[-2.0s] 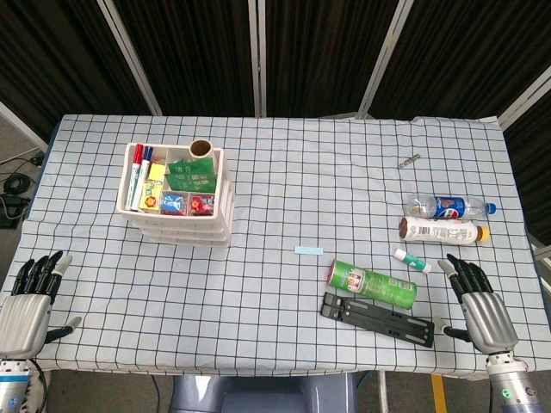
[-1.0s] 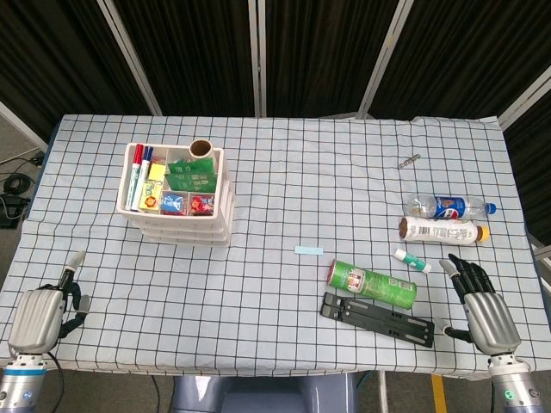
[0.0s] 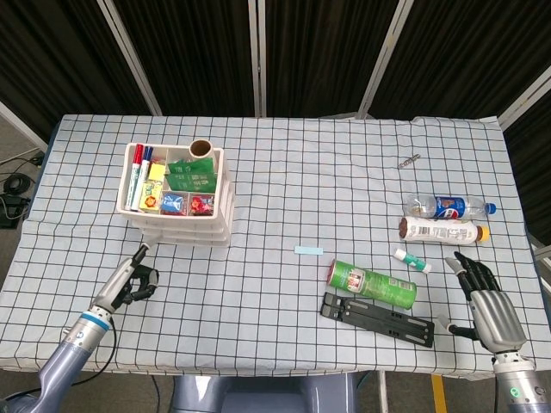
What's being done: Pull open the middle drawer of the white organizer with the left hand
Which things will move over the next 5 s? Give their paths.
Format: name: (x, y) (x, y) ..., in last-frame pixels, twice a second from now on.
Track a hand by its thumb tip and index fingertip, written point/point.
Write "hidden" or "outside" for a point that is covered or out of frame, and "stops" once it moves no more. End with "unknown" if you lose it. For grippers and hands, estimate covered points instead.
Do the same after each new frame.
left robot hand: (154, 273)/(158, 237) (166, 267)/(172, 234) (170, 265)/(178, 231) (174, 263)/(181, 229) (180, 260)/(187, 225) (183, 259)/(190, 225) (185, 260)/(193, 225) (188, 258)/(195, 225) (188, 263)/(197, 231) (188, 267)/(199, 236) (188, 271)/(201, 240)

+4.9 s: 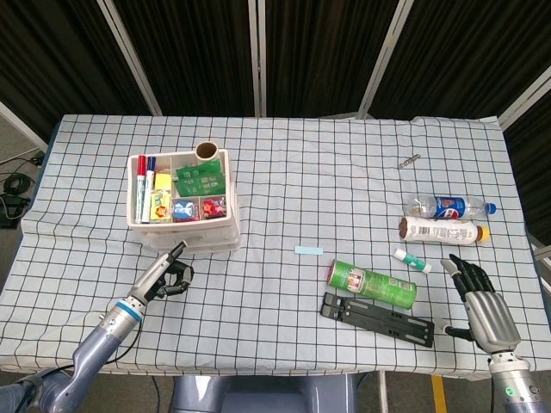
clear plastic drawer: (188, 213) (188, 217) (188, 219) (188, 219) (188, 219) (188, 219) (188, 219) (188, 219) (188, 222) (188, 229) (187, 237)
small white item with black loop: hidden hidden (188, 231) (188, 231) (188, 231) (188, 231) (188, 231) (188, 231) (188, 234) (189, 240) (188, 248)
small wooden stick: hidden (165, 231) (164, 233) (164, 233) (164, 233) (164, 233) (164, 233) (164, 233) (164, 237) (164, 245) (164, 254)
small metal keys: hidden hidden (212, 233) (212, 233) (212, 233) (212, 233) (212, 233) (212, 233) (213, 236) (214, 244) (214, 254)
small white ball: hidden (152, 240) (152, 243) (152, 243) (152, 243) (152, 243) (152, 243) (152, 243) (152, 247) (152, 254) (152, 260)
left robot hand: (188, 269)/(201, 238) (189, 276)/(201, 246) (185, 281)/(198, 250) (173, 287)/(190, 262) (159, 293)/(178, 266) (145, 288)/(160, 254) (147, 275)/(160, 240) (158, 269)/(174, 240) (161, 267)/(176, 246) (163, 271)/(178, 255) (161, 280)/(176, 265)
right robot hand: (436, 319)/(443, 261) (436, 319)/(443, 261) (436, 319)/(443, 261) (437, 321)/(441, 261) (439, 325)/(440, 262) (441, 329)/(440, 263) stops

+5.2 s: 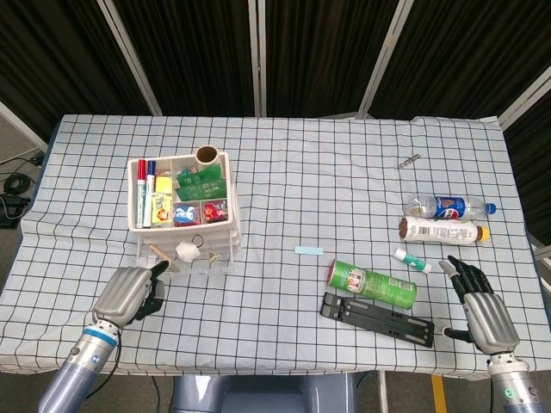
clear plastic drawer: (187, 241) (189, 250) (189, 253) stops
small white item with black loop: (188, 251) (189, 260) stops
small wooden stick: (164, 257) (165, 267) stops
small metal keys: (214, 257) (215, 266) (216, 268) (218, 272) (213, 273) stops
small white ball: (152, 262) (152, 274) (153, 277) (155, 283) hidden hidden (152, 285) stops
left robot hand: (160, 283)/(176, 268) (161, 292)/(178, 278) (163, 295)/(180, 281) (164, 302)/(182, 286) (161, 300)/(182, 272) (156, 298)/(175, 265) (155, 298)/(163, 253) (159, 280)/(179, 243) (171, 270)/(195, 249) (173, 272)/(195, 254) (175, 271)/(194, 257)
right robot hand: (443, 330)/(441, 262) (443, 330)/(441, 262) (443, 330)/(440, 262) (443, 330)/(440, 262) (442, 330)/(439, 263) (442, 330)/(439, 263) (442, 330)/(439, 263) (441, 328)/(440, 263) (437, 320)/(443, 261) stops

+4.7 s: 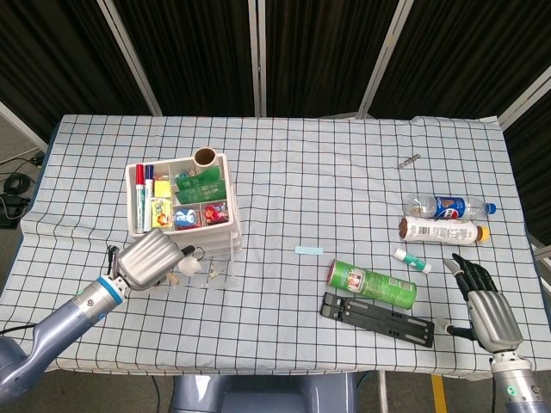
small white item with black loop: (189, 264) (189, 264) (191, 268) (191, 270) (188, 272) (186, 265) (167, 254) (125, 249) (111, 254) (133, 266) (132, 273)
left robot hand: (174, 272)/(195, 256) (175, 270)/(193, 258) (180, 275)/(196, 261) (183, 279)/(197, 263) (183, 280)/(195, 265) (181, 272)/(192, 259) (160, 261)/(169, 249) (118, 257)/(123, 244) (105, 262)/(107, 248) (118, 272)/(123, 251) (115, 275)/(121, 243)

